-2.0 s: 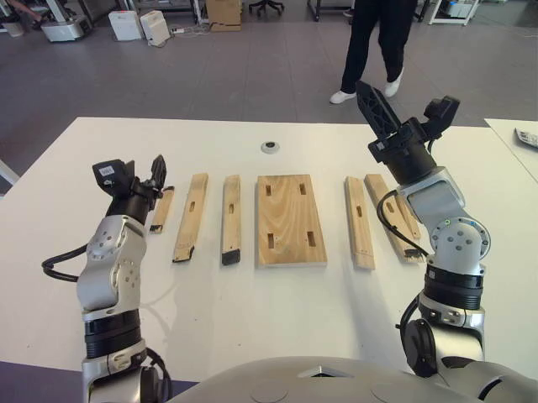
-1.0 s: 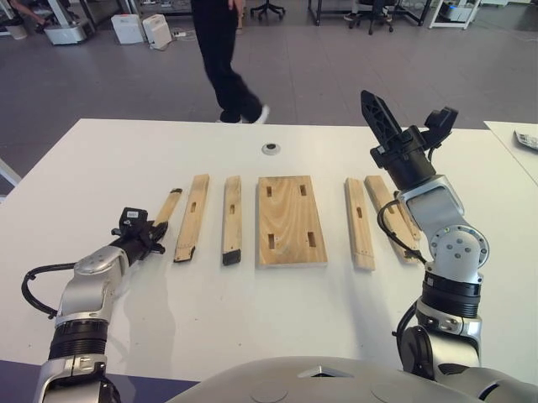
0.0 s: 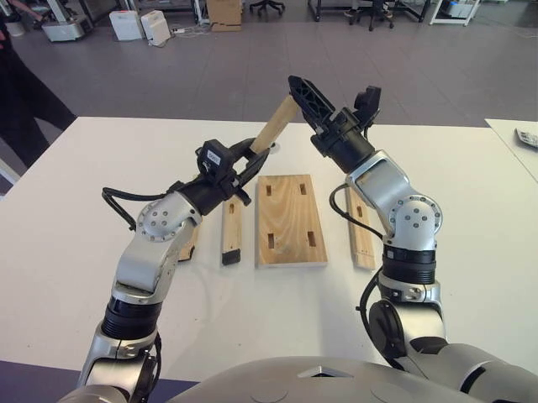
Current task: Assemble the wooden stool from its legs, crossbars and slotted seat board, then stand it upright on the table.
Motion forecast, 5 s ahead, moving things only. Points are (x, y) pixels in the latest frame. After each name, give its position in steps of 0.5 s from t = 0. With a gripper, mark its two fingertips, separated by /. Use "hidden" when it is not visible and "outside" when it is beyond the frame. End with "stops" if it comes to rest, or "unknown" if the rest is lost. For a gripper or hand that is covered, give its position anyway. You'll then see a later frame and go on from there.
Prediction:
short wooden crossbar: (275, 124) (275, 132) (317, 123) (338, 148) (358, 173) (367, 192) (361, 198) (361, 200) (363, 181) (342, 102) (304, 34)
plain wooden leg: (360, 222) (360, 222) (360, 222) (359, 222) (359, 222) (358, 224) (358, 227) (358, 227) (358, 210) (319, 140) (246, 78)
left gripper: (256, 139)/(269, 149) (256, 142)/(270, 153) (224, 149)/(242, 160) (207, 152)/(227, 159) (191, 155)/(212, 158) (179, 157)/(201, 159) (177, 160)/(199, 161) (176, 166)/(199, 167) (168, 159)/(190, 159) (172, 97)/(191, 96) (200, 36)/(204, 27)
right gripper: (290, 76)/(302, 80) (287, 88)/(298, 90) (330, 93)/(343, 92) (346, 122)/(358, 120) (363, 151)/(372, 148) (369, 172)/(378, 170) (358, 193)/(374, 191) (353, 228)/(376, 222) (358, 231)/(381, 222) (343, 173)/(364, 164) (306, 137)/(324, 125)

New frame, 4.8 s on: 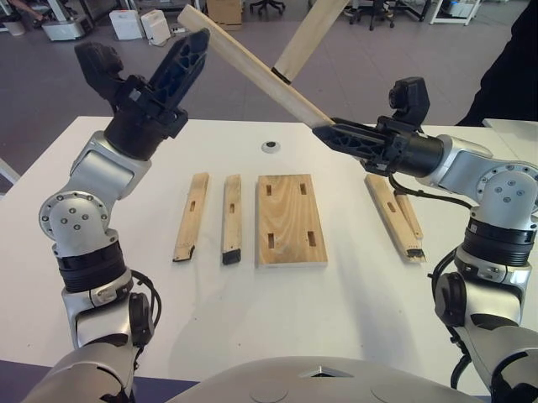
slotted wooden seat board: (290, 220) (290, 220) (290, 220) (290, 220) (291, 219) (294, 216) (299, 211) (299, 209) (293, 206) (289, 204) (289, 204)
short wooden crossbar: (313, 30) (290, 40) (263, 67) (249, 110) (277, 195) (285, 194) (298, 193) (308, 192) (303, 192) (297, 192) (297, 192)
plain wooden leg: (261, 73) (225, 85) (214, 107) (209, 140) (229, 203) (238, 200) (252, 196) (265, 192) (260, 188) (252, 186) (252, 186)
left gripper: (192, 35)/(207, 29) (212, 38)/(200, 24) (201, 62)/(202, 57) (201, 99)/(211, 106) (240, 171)/(244, 193) (251, 171)/(253, 192) (268, 171)/(269, 193) (281, 171)/(283, 191) (258, 145)/(268, 168) (224, 163)/(245, 182) (217, 232)/(241, 236)
right gripper: (313, 130)/(331, 118) (296, 148)/(313, 136) (318, 139)/(333, 133) (341, 131)/(355, 130) (361, 128)/(374, 127) (355, 141)/(367, 139) (342, 197)/(354, 194) (324, 233)/(338, 230) (314, 236)/(328, 233) (312, 238)/(326, 236) (314, 241)/(327, 238)

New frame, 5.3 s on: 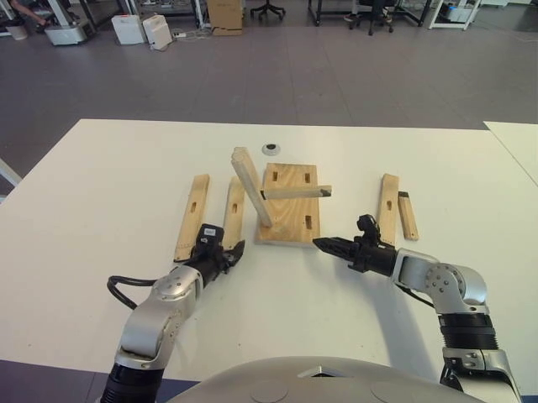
slotted wooden seat board: (289, 204) (289, 204) (289, 204) (289, 204) (289, 204) (287, 204) (282, 204) (282, 205) (280, 203) (277, 199) (274, 200)
short wooden crossbar: (297, 192) (297, 192) (297, 192) (297, 192) (297, 192) (293, 192) (284, 192) (284, 192) (283, 189) (282, 184) (280, 183)
plain wooden leg: (252, 186) (252, 186) (252, 186) (252, 186) (252, 186) (248, 186) (239, 184) stops
black-tipped wooden leg: (233, 220) (228, 217) (255, 46) (290, 20) (327, 29) (354, 69) (364, 154) (355, 184) (344, 185) (335, 176) (325, 171)
left gripper: (220, 238)/(245, 240) (207, 234)/(228, 237) (234, 73)/(251, 75) (202, 27)/(218, 29) (154, 10)/(171, 11) (125, 29)/(141, 28) (123, 102)/(136, 98) (133, 117)/(146, 111) (145, 126)/(156, 121) (156, 137)/(166, 132) (172, 143)/(180, 137)
right gripper: (313, 240)/(326, 238) (313, 234)/(325, 233) (355, 39)/(340, 39) (369, 0)/(353, 0) (376, 0)/(366, 0) (376, 43)/(373, 39) (366, 151)/(370, 135) (354, 184)/(355, 166) (342, 187)/(341, 168) (333, 180)/(332, 161) (324, 176)/(324, 158)

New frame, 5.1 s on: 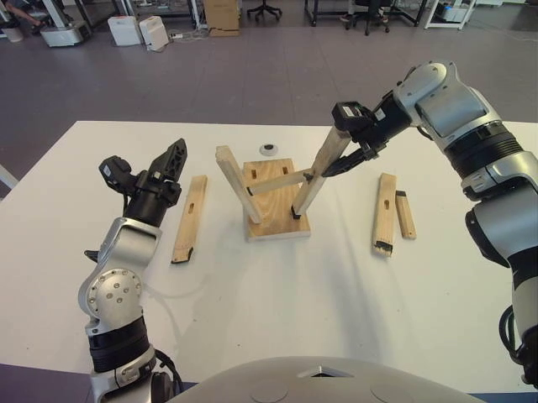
slotted wooden seat board: (274, 200) (272, 202) (270, 206) (275, 208) (279, 210) (272, 211) (272, 211) (275, 211) (278, 212) (279, 212) (288, 216)
short wooden crossbar: (280, 182) (279, 187) (279, 192) (293, 194) (306, 196) (296, 195) (296, 195) (302, 195) (310, 195) (311, 195) (329, 191)
plain wooden leg: (239, 184) (236, 189) (236, 194) (260, 201) (283, 205) (268, 204) (268, 204) (279, 205) (294, 207) (296, 207) (325, 208)
black-tipped wooden leg: (323, 170) (322, 176) (321, 180) (332, 174) (339, 169) (329, 169) (330, 169) (334, 168) (340, 166) (340, 166) (348, 163)
left gripper: (175, 144)/(183, 139) (208, 147)/(214, 142) (215, 142)/(222, 137) (245, 143)/(253, 138) (271, 144)/(279, 139) (243, 142)/(253, 136) (216, 141)/(234, 135) (263, 150)/(284, 156) (278, 134)/(299, 142) (155, 49)/(171, 44) (190, 111)/(202, 119)
right gripper: (322, 175)/(323, 157) (323, 183)/(323, 164) (322, 161)/(317, 136) (309, 123)/(311, 89) (292, 155)/(308, 113) (312, 158)/(329, 127) (349, 88)/(380, 71) (336, 116)/(349, 115) (331, 122)/(344, 120) (329, 128)/(342, 126) (341, 168)/(354, 158)

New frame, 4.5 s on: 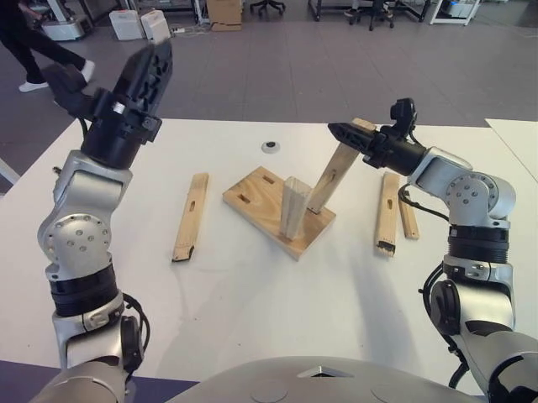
slotted wooden seat board: (278, 212) (287, 215) (297, 219) (302, 225) (304, 233) (307, 241) stops
short wooden crossbar: (310, 195) (328, 191) (346, 188) (353, 186) (352, 184) (350, 183) (322, 174) (298, 166) stops
plain wooden leg: (294, 207) (324, 208) (353, 208) (370, 206) (377, 202) (384, 198) (359, 175) (334, 156) stops
black-tipped wooden leg: (340, 166) (347, 163) (355, 159) (352, 158) (341, 157) (330, 156) (292, 160) (263, 163) stops
left gripper: (153, 44)/(169, 39) (188, 107)/(200, 114) (223, 170)/(232, 188) (239, 199)/(246, 223) (238, 200)/(245, 224) (237, 201)/(243, 225) (251, 224)/(258, 251) (244, 231)/(258, 252) (227, 217)/(248, 232) (223, 214)/(243, 222) (213, 212)/(232, 208)
right gripper: (328, 125)/(341, 123) (340, 165)/(353, 156) (352, 205)/(364, 189) (358, 228)/(369, 207) (356, 235)/(368, 211) (355, 242)/(367, 216) (344, 231)/(357, 206) (367, 213)/(391, 200) (395, 215)/(423, 212) (394, 222)/(418, 219) (396, 223)/(413, 222)

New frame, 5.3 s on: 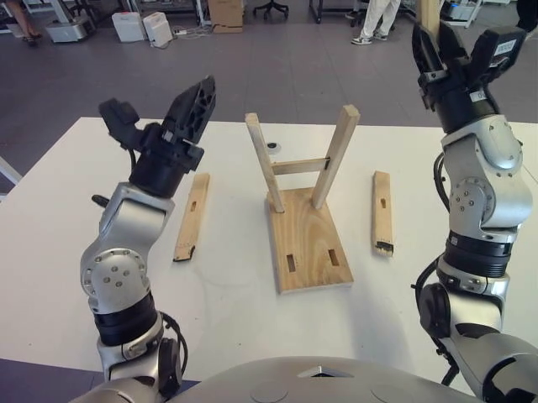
short wooden crossbar: (429, 7) (281, 61) (273, 78) (165, 83) (164, 171) (178, 187) (175, 188) (177, 191) (177, 191) (177, 191) (171, 163)
black-tipped wooden leg: (191, 217) (191, 217) (191, 217) (191, 217) (191, 217) (191, 217) (185, 218) (187, 219) (188, 222) (189, 221) (186, 190)
left gripper: (200, 83)/(212, 76) (245, 23)/(261, 14) (238, 23)/(258, 19) (117, 36)/(131, 31) (140, 137)/(149, 135) (162, 157)/(170, 155) (159, 158)/(166, 156) (170, 165)/(178, 164) (172, 202)/(197, 204) (167, 232)/(192, 234) (164, 209)/(187, 211)
right gripper: (417, 23)/(441, 21) (289, 95)/(308, 77) (282, 108)/(298, 88) (375, 31)/(394, 25) (482, 16)/(493, 11) (488, 25)/(510, 25) (480, 29)/(509, 32) (467, 43)/(493, 45) (460, 55)/(488, 57) (468, 65)/(495, 68) (469, 69)/(496, 73)

